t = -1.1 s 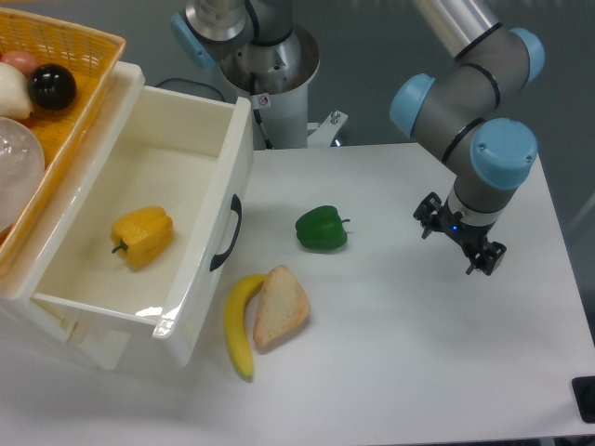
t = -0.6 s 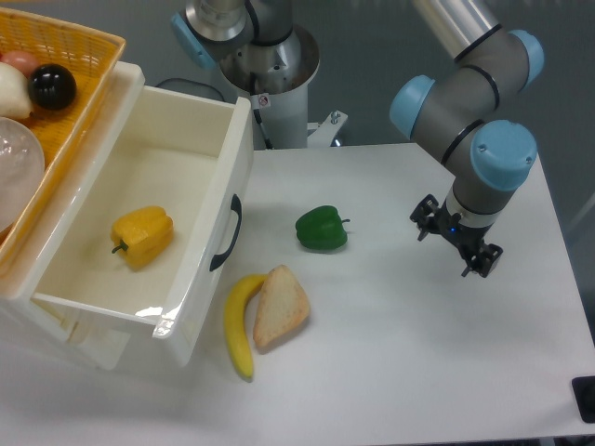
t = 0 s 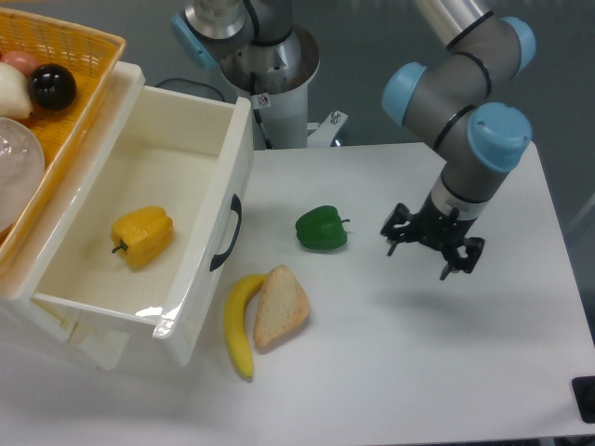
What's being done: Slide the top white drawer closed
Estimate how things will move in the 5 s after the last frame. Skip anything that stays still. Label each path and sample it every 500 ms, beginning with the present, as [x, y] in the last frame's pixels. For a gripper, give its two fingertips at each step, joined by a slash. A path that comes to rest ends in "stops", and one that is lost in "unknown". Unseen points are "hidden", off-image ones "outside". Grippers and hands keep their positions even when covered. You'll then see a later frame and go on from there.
white drawer with black handle: [151, 219] [151, 219] [151, 219] [151, 219] [151, 219] [151, 219] [151, 219] [151, 219] [144, 219] [133, 216] [120, 213]
yellow bell pepper: [142, 236] [142, 236] [142, 236] [142, 236] [142, 236] [142, 236] [142, 236] [142, 236] [136, 235] [126, 231] [114, 228]
gripper: [444, 273]/[395, 253] [405, 280]/[355, 261] [362, 278]/[331, 266] [319, 267]/[311, 264] [283, 264]/[278, 261] [268, 260]/[263, 257] [256, 253]/[251, 250] [246, 249]/[240, 246] [235, 247]/[230, 244] [225, 247]/[219, 244] [210, 241]/[204, 238]

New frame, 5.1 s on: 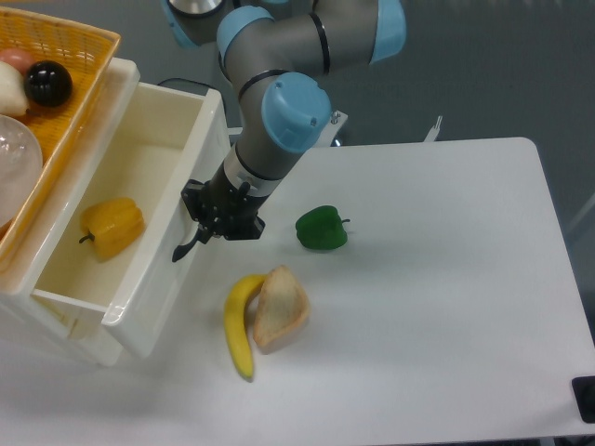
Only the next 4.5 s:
white drawer with black handle: [117, 212] [103, 208] [86, 204] [74, 202] [63, 199] [56, 197] stops
yellow bell pepper: [112, 227] [98, 224] [83, 220] [72, 218] [64, 216] hidden hidden hidden hidden hidden
gripper: [208, 239]/[203, 236] [193, 235]/[187, 232] [172, 231]/[167, 227] [160, 229]/[154, 225] [148, 227]/[143, 223] [138, 225]/[132, 222] [141, 227]/[133, 222] [215, 248]/[181, 230] [360, 245]/[306, 231] [479, 233]/[429, 210]

